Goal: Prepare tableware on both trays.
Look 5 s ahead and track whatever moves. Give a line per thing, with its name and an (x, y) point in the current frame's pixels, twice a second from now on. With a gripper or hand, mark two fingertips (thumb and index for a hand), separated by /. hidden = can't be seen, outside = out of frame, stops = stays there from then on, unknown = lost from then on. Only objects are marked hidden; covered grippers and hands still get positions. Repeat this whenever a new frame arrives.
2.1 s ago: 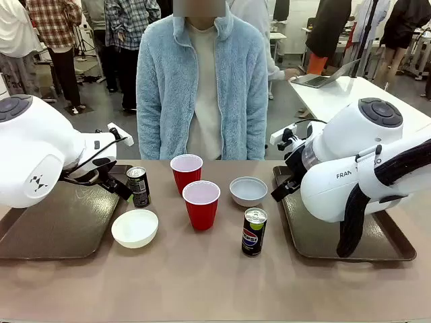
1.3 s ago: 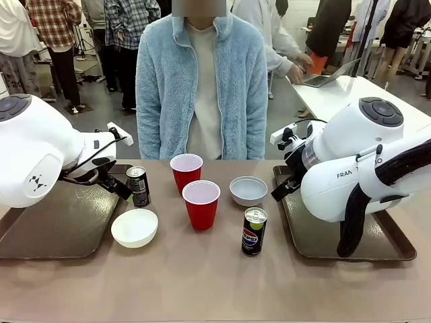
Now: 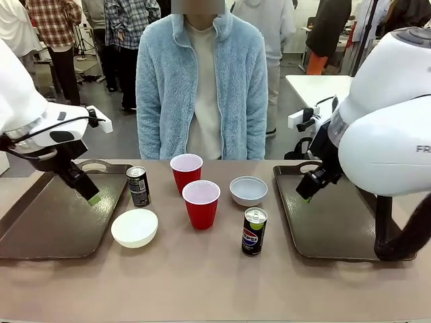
red plastic cup: (187, 174) (187, 174) (187, 174) (187, 174) (187, 174) (187, 174) (187, 174) (187, 174) (187, 174) (188, 163) (188, 107)
hand on the left: outside outside outside outside outside outside outside (171, 142)/(168, 156) (189, 149)/(170, 175) (190, 150)/(181, 165) (200, 118)/(192, 126)
robot's left gripper: (99, 204)/(78, 185) (100, 202)/(78, 186) (89, 171)/(76, 175) (47, 165)/(31, 179) (19, 167)/(2, 184) outside stops
robot's right gripper: (330, 182)/(303, 200) (331, 183)/(303, 197) (356, 169)/(336, 162) (399, 196)/(384, 182) outside/(418, 192) outside outside outside outside (403, 167)/(378, 151) (353, 139)/(321, 132)

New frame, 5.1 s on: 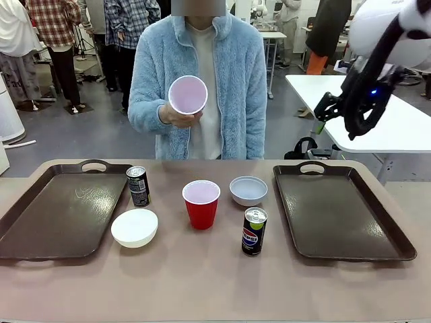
red plastic cup: (188, 96) (156, 100) (58, 155) (56, 162) (54, 169) (53, 173) stops
grey bowl: (249, 191) (249, 191) (249, 191) (249, 191) (249, 191) (248, 190) (248, 189) (247, 187) (268, 187) (304, 187) (333, 188)
hand on the left: (201, 112)/(194, 118) (160, 108)/(150, 113) (74, 148)/(41, 157) outside outside outside outside outside outside outside outside
robot's right gripper: (348, 139)/(317, 133) (347, 138)/(316, 132) (307, 165)/(278, 165) (287, 169)/(260, 169) (277, 174)/(251, 175) (271, 183)/(249, 184) (266, 190)/(254, 191) (261, 189)/(258, 189) (275, 171)/(273, 171) (324, 176)/(322, 176) (358, 193)/(356, 193)

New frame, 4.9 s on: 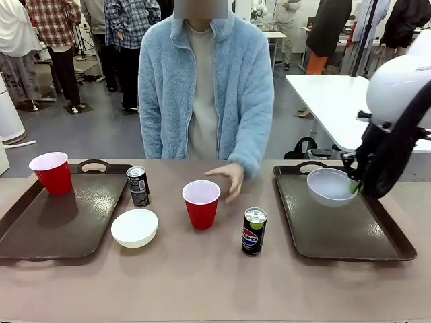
red plastic cup: (201, 204) (215, 189) (247, 180) (308, 179) (321, 180) stops
grey bowl: (333, 187) (334, 190) (342, 202) (361, 225) (362, 232) (350, 210) (342, 215) (344, 219) stops
hand on the right: (205, 174)/(229, 194) (208, 172)/(233, 187) (232, 172)/(260, 182) (291, 176)/(323, 181) (317, 148)/(331, 146) outside outside outside outside outside outside
robot's right gripper: (351, 192)/(349, 192) (359, 194)/(357, 193) (352, 199)/(350, 199) (384, 227)/(382, 227) (387, 231)/(385, 231) (371, 213)/(369, 213) (362, 218)/(358, 217) (375, 216)/(348, 212) (389, 202)/(355, 199) (403, 188)/(364, 187) (402, 192)/(363, 190)

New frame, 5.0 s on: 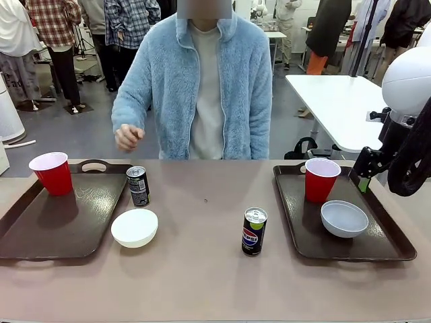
black Pepsi can: (139, 187) (151, 170) (164, 152) (188, 109) (169, 120) (108, 169) (80, 185) stops
hand on the left: (143, 135)/(136, 141) (158, 136)/(151, 147) (174, 137)/(165, 154) (195, 98)/(197, 116) (178, 107)/(175, 121) (116, 159)/(99, 165) (112, 171)/(95, 174) (155, 161)/(146, 162) outside outside outside
robot's left gripper: outside outside (7, 159)/outside (54, 177)/(20, 170) (94, 184)/(63, 179) (68, 216)/(44, 202) (40, 227)/(18, 210) (75, 218)/(49, 204) (129, 206)/(100, 198) (133, 206)/(103, 198) (133, 226)/(105, 217)
robot's right gripper: (402, 192)/(363, 190) (405, 190)/(366, 187) outside/(405, 164) outside outside stops

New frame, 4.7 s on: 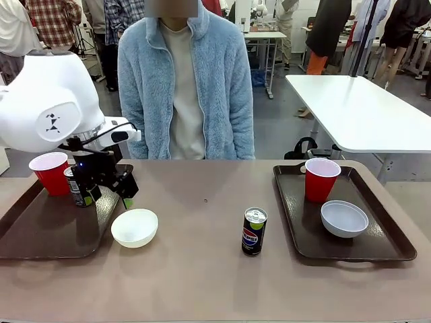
black Pepsi can: (254, 231) (254, 231) (254, 231) (254, 231) (254, 231) (271, 199) (291, 201) (303, 203) stops
white bowl: (135, 228) (135, 228) (136, 228) (138, 227) (140, 226) (125, 207) (88, 196) (59, 195) (53, 208) (58, 220) (59, 225)
hand on the right: outside outside outside outside (240, 225)/(259, 233) (258, 189)/(277, 196) (277, 194)/(301, 205) (283, 177)/(301, 186) (276, 148)/(280, 148) outside outside
robot's left gripper: (133, 210)/(103, 202) (137, 229)/(109, 220) (136, 231)/(120, 225) (136, 229)/(124, 225) (128, 226)/(128, 226) (110, 206)/(109, 205) (74, 193)/(73, 193) (40, 194)/(38, 194) (36, 216)/(35, 216) (42, 225)/(41, 225) (60, 223)/(29, 225)

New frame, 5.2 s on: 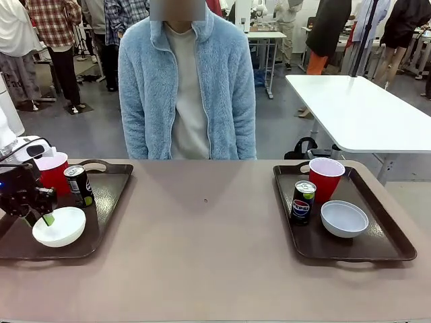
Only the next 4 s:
robot's left gripper: (53, 226)/(39, 227) (55, 212)/(23, 213) (46, 190)/(9, 190) (45, 191)/(8, 191) (45, 189)/(9, 190) (14, 148)/outside outside outside outside

